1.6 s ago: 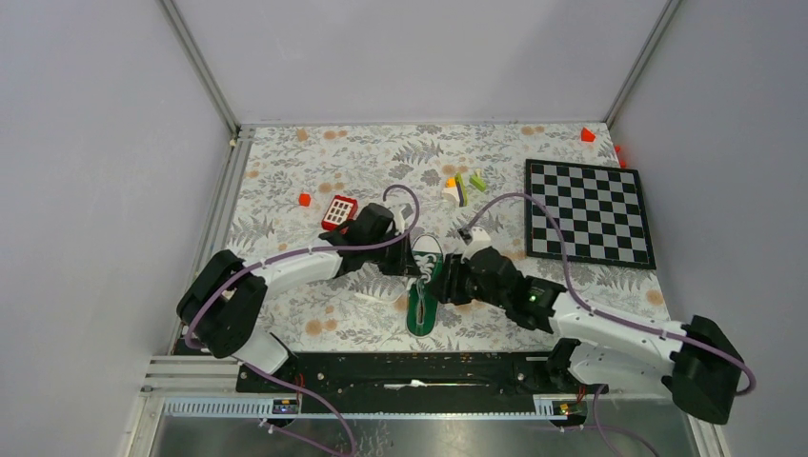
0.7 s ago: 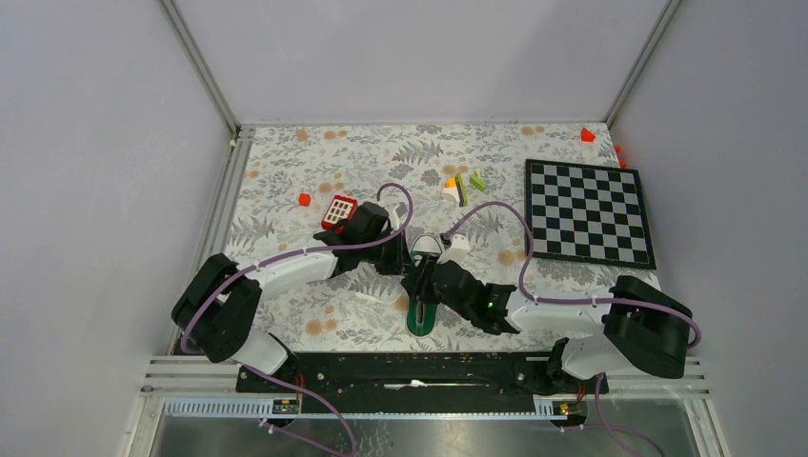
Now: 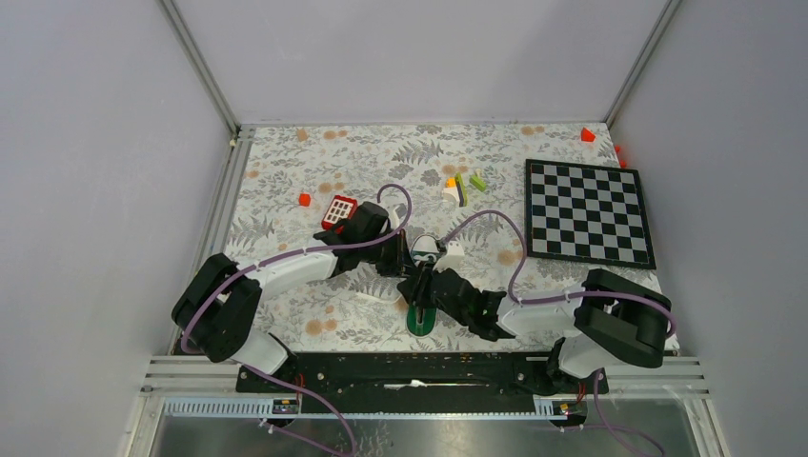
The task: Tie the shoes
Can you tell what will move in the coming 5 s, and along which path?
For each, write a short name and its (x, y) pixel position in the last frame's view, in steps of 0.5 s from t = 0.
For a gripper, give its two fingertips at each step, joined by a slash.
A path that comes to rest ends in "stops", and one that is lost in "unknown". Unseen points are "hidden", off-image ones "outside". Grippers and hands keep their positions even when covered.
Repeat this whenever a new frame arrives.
robot's right gripper: (398, 284)/(406, 284) (417, 286)/(417, 286) (426, 281)/(426, 281) (423, 282)/(423, 282) (425, 293)/(434, 290) (407, 301)/(417, 297) (400, 303)/(411, 299) (402, 304)/(411, 301) (415, 293)/(415, 293) (434, 276)/(434, 276) (434, 269)/(434, 269)

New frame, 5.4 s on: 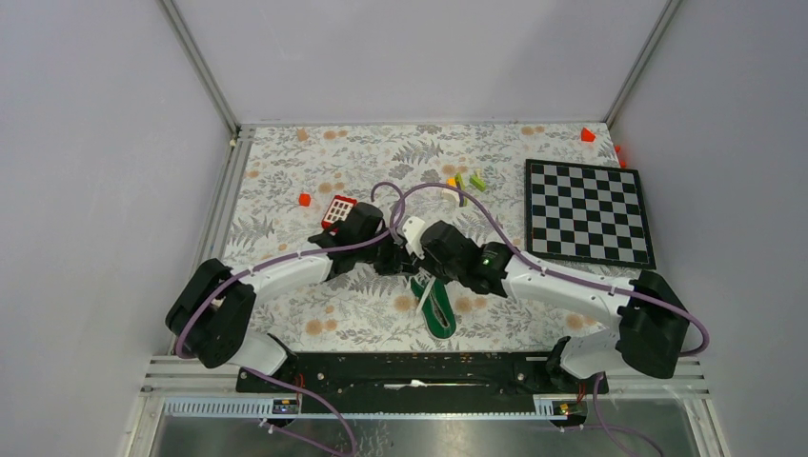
robot's right gripper: (434, 263)/(436, 259) (437, 271)/(449, 262) (432, 283)/(444, 278) (423, 280)/(435, 273) (423, 298)/(431, 291) (415, 301)/(425, 294) (399, 287)/(411, 283) (406, 291)/(406, 291) (427, 274)/(427, 274) (424, 272)/(424, 272) (418, 277)/(423, 272)

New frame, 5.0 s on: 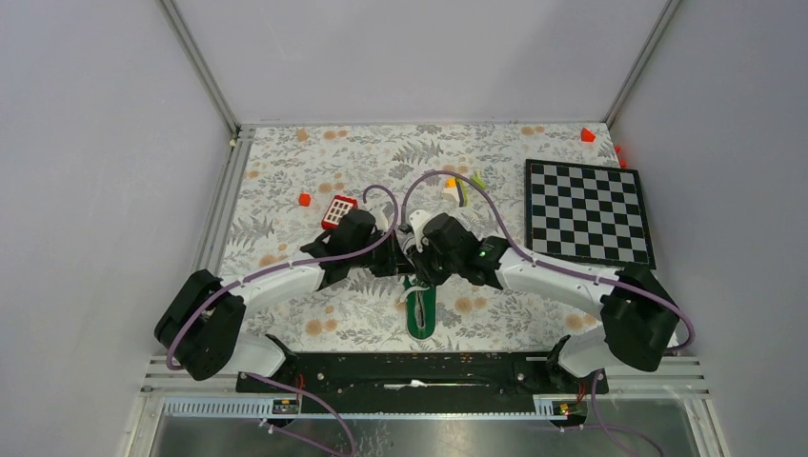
robot's right gripper: (418, 275)/(423, 271) (422, 272)/(436, 263) (417, 295)/(436, 289) (411, 298)/(421, 297) (430, 289)/(430, 289) (433, 268)/(433, 268) (424, 265)/(436, 255) (434, 272)/(457, 266) (427, 295)/(440, 296) (435, 286)/(435, 286) (444, 261)/(444, 261)

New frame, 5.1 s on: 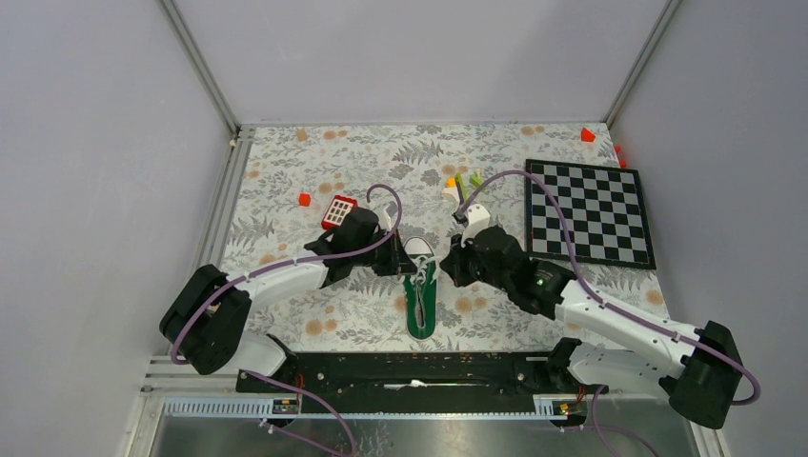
robot's right gripper: (441, 263)/(441, 263) (433, 261)/(433, 261) (427, 276)/(427, 276) (422, 281)/(422, 281) (418, 294)/(418, 294) (426, 289)/(426, 289) (434, 279)/(434, 279) (436, 278)/(436, 278) (435, 269)/(435, 269) (430, 270)/(430, 270) (428, 267)/(428, 267)

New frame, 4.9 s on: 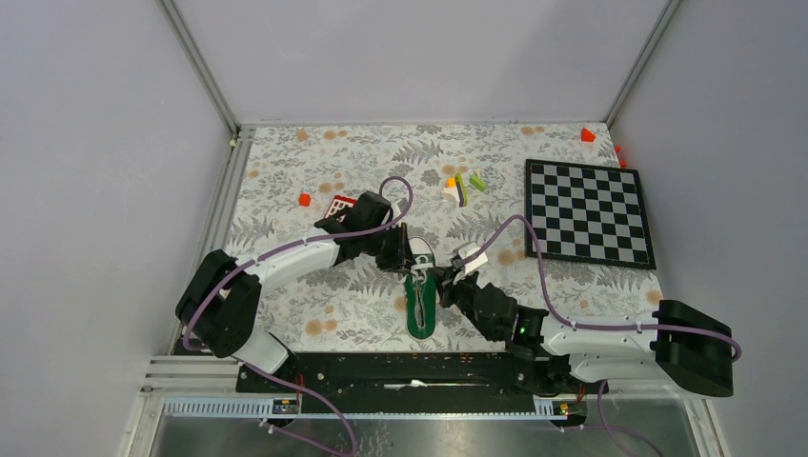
robot's right gripper: (429, 267)/(429, 267) (424, 277)/(424, 277) (423, 287)/(423, 287) (424, 289)/(424, 289) (428, 282)/(428, 282) (418, 276)/(418, 276) (420, 271)/(420, 271) (420, 274)/(431, 269) (429, 277)/(439, 272) (432, 289)/(433, 288) (423, 282)/(423, 282)

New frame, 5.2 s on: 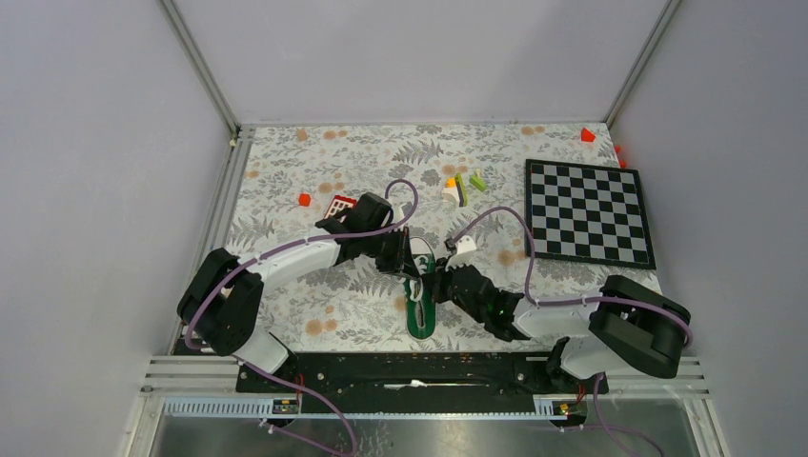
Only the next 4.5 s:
robot's right gripper: (422, 275)/(422, 275) (424, 270)/(431, 267) (429, 260)/(440, 260) (431, 270)/(439, 274) (431, 278)/(436, 284) (429, 277)/(433, 283) (429, 277)/(432, 284) (424, 273)/(427, 280) stops

